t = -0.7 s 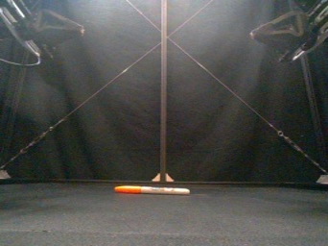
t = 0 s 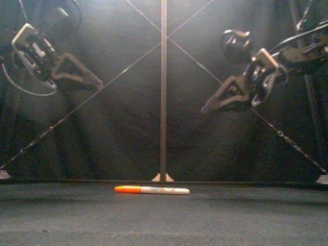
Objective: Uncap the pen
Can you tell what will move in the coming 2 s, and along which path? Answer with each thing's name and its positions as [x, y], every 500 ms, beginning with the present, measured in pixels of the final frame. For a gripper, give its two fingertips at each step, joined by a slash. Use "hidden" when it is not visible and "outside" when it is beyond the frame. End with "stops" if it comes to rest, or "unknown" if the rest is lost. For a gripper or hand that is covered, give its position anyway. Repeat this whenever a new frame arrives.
marker pen with orange cap: [152, 191] [152, 191] [152, 191] [148, 162] [146, 151]
robot's left gripper: [106, 84]/[104, 80] [116, 112]/[112, 102] [118, 116]/[115, 107] [132, 139]/[133, 135] [141, 148]/[143, 146]
robot's right gripper: [205, 102]/[204, 106] [175, 157]/[177, 160] [172, 189]/[174, 188] [168, 159]/[169, 160] [168, 145]/[168, 146]

